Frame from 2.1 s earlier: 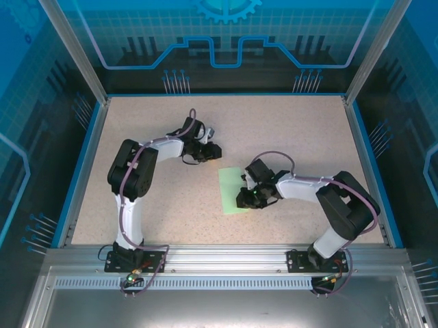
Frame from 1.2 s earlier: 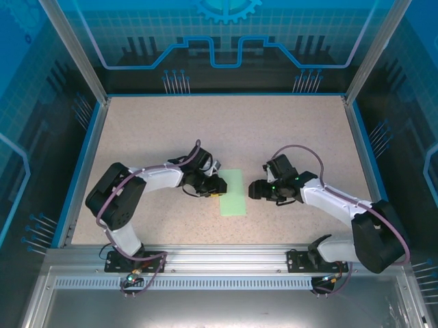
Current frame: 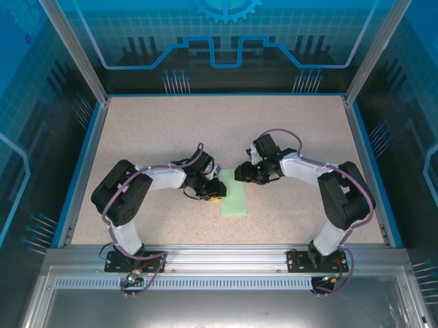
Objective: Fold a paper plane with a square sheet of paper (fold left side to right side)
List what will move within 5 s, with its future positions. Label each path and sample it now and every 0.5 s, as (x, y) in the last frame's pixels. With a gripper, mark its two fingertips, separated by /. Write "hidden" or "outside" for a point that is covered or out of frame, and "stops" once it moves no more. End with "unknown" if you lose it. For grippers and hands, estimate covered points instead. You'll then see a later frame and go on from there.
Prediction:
robot's left gripper: (220, 198)/(225, 197) (221, 198)/(226, 197) (221, 198)/(226, 197) (221, 198)/(226, 197) (221, 198)/(226, 197) (221, 198)/(226, 197) (218, 185)/(228, 184) (205, 185)/(215, 187) (218, 203)/(229, 211) (232, 203)/(245, 214) (233, 202)/(247, 212)
robot's right gripper: (237, 179)/(247, 181) (241, 194)/(251, 197) (238, 204)/(248, 206) (237, 204)/(247, 207) (239, 205)/(249, 207) (236, 205)/(246, 207) (234, 204)/(244, 207) (235, 199)/(243, 203) (231, 185)/(239, 190) (230, 181)/(237, 186) (230, 181)/(237, 186)

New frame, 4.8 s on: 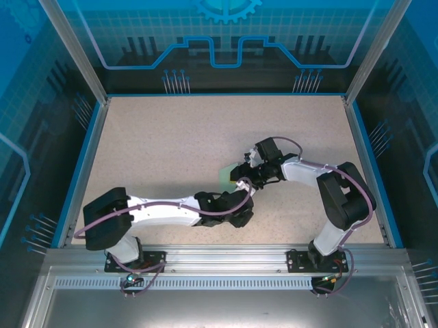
robot's left gripper: (233, 202)/(246, 213) (232, 201)/(246, 212) (235, 201)/(243, 207) (238, 203)/(241, 206) (238, 205)/(238, 205) (234, 202)/(234, 202) (227, 195)/(227, 195) stops
robot's right gripper: (230, 181)/(237, 186) (230, 181)/(237, 186) (230, 181)/(238, 186) (231, 183)/(239, 188) (231, 182)/(239, 186) (242, 167)/(252, 171) (246, 199)/(248, 200) (244, 208)/(245, 209) stops

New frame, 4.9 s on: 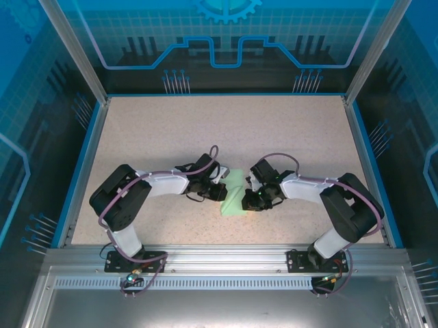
robot's left gripper: (224, 196)/(225, 197) (224, 196)/(226, 196) (224, 196)/(225, 197) (224, 196)/(225, 197) (225, 196)/(226, 197) (225, 196)/(226, 197) (225, 196)/(226, 197) (221, 189)/(226, 191) (228, 207)/(232, 207) (226, 210)/(230, 210) (226, 210)/(228, 211)
robot's right gripper: (244, 209)/(245, 209) (244, 209)/(245, 209) (244, 209)/(246, 209) (242, 199)/(243, 199) (232, 190)/(233, 191) (232, 193)/(234, 194) stops

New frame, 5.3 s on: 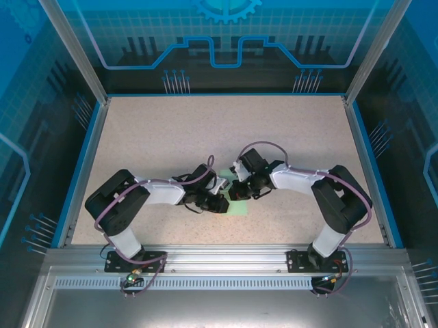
robot's left gripper: (226, 210)/(228, 211) (226, 210)/(228, 211) (226, 210)/(228, 211) (226, 210)/(228, 210) (226, 210)/(228, 210) (227, 210)/(229, 211) (234, 204)/(236, 204) (231, 208)/(233, 209) (227, 213)/(229, 213) (216, 219)/(218, 220) (215, 197)/(224, 197)
robot's right gripper: (231, 198)/(231, 198) (230, 202)/(231, 202) (235, 201)/(235, 201) (245, 194)/(245, 194) (254, 186)/(254, 186) (240, 196)/(240, 196) (240, 196)/(241, 196) (241, 196)/(242, 196) (241, 196)/(242, 196) (241, 196)/(241, 196) (245, 180)/(256, 180)

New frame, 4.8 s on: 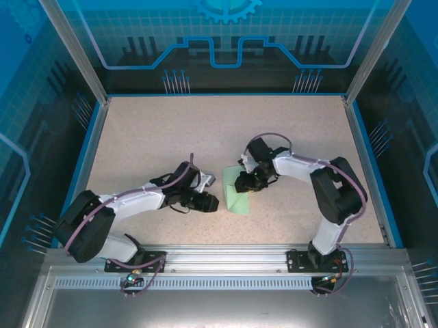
light green folded paper: (236, 191) (235, 191) (235, 191) (235, 190) (235, 183) (236, 163) (238, 150) (235, 152) (233, 158) (210, 170) (217, 185)
robot's left gripper: (212, 207)/(218, 208) (220, 193)/(229, 193) (223, 194)/(230, 193) (225, 192)/(226, 192) (222, 191)/(224, 191) (205, 173)/(219, 172) (215, 163)/(223, 165) (231, 165)/(234, 167) (228, 169)/(228, 169) (208, 180)/(208, 180) (210, 191)/(210, 191)
robot's right gripper: (238, 191)/(243, 191) (250, 187)/(262, 188) (248, 188)/(260, 188) (241, 189)/(253, 191) (233, 193)/(240, 195) (237, 176)/(238, 176) (245, 154)/(245, 154) (241, 159)/(241, 158) (246, 164)/(251, 160) (281, 169)/(306, 167) (287, 173)/(313, 173)

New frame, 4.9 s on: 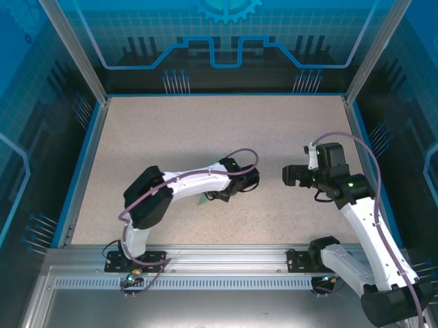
light green folded paper: (215, 183) (223, 191) (230, 189) (230, 189) stops
robot's left gripper: (208, 189)/(209, 189) (224, 199)/(226, 199) (232, 197)/(243, 199) (216, 186)/(231, 185) (210, 193)/(224, 189) (212, 195)/(226, 191) (215, 197)/(226, 193) (219, 198)/(228, 195) (220, 197)/(226, 195) (222, 198)/(222, 198) (223, 197)/(223, 197)
robot's right gripper: (287, 172)/(313, 172) (285, 176)/(310, 175) (282, 180)/(306, 179) (261, 184)/(275, 185) (231, 173)/(241, 172) (232, 174)/(242, 172) (232, 174)/(242, 172) (232, 174)/(241, 172) (232, 174)/(241, 172) (230, 172)/(244, 169) (239, 207)/(252, 195)

